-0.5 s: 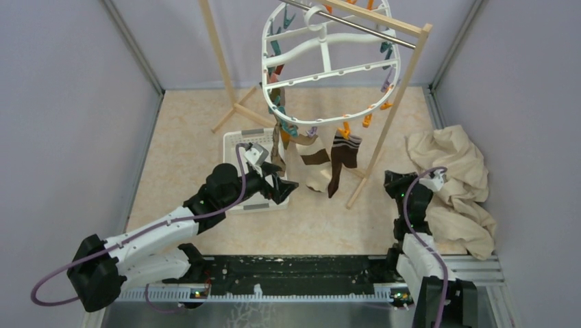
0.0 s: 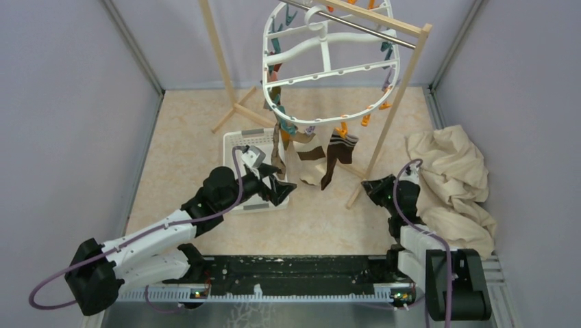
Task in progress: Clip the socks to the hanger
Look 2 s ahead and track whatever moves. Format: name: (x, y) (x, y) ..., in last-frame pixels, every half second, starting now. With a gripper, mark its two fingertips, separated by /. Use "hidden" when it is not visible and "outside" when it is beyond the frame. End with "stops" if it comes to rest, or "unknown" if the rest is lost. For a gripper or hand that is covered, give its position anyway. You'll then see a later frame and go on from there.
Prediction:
wooden rack: (316, 98) (320, 93) (323, 84) stops
white round clip hanger: (331, 56) (334, 51) (339, 36) (340, 31) (339, 31)
dark brown sock with striped cuff: (339, 156) (340, 155) (359, 129) (370, 120) (371, 123)
cream sock with brown bands: (311, 160) (310, 160) (333, 137) (346, 133) (346, 137)
brown argyle sock: (279, 152) (279, 150) (286, 142) (293, 136) (300, 133)
olive striped sock: (281, 119) (283, 114) (286, 101) (290, 100) (291, 106)
grey sock: hidden hidden (277, 59) (274, 68) (271, 73)
robot's left gripper: (279, 169)/(296, 185) (278, 169)/(295, 184) (277, 168)/(294, 183) (279, 157)/(298, 171) (283, 150)/(303, 161)
robot's right gripper: (363, 181)/(363, 182) (369, 160)/(369, 160) (376, 141)/(376, 142) (375, 125)/(385, 135) (374, 131)/(388, 142)

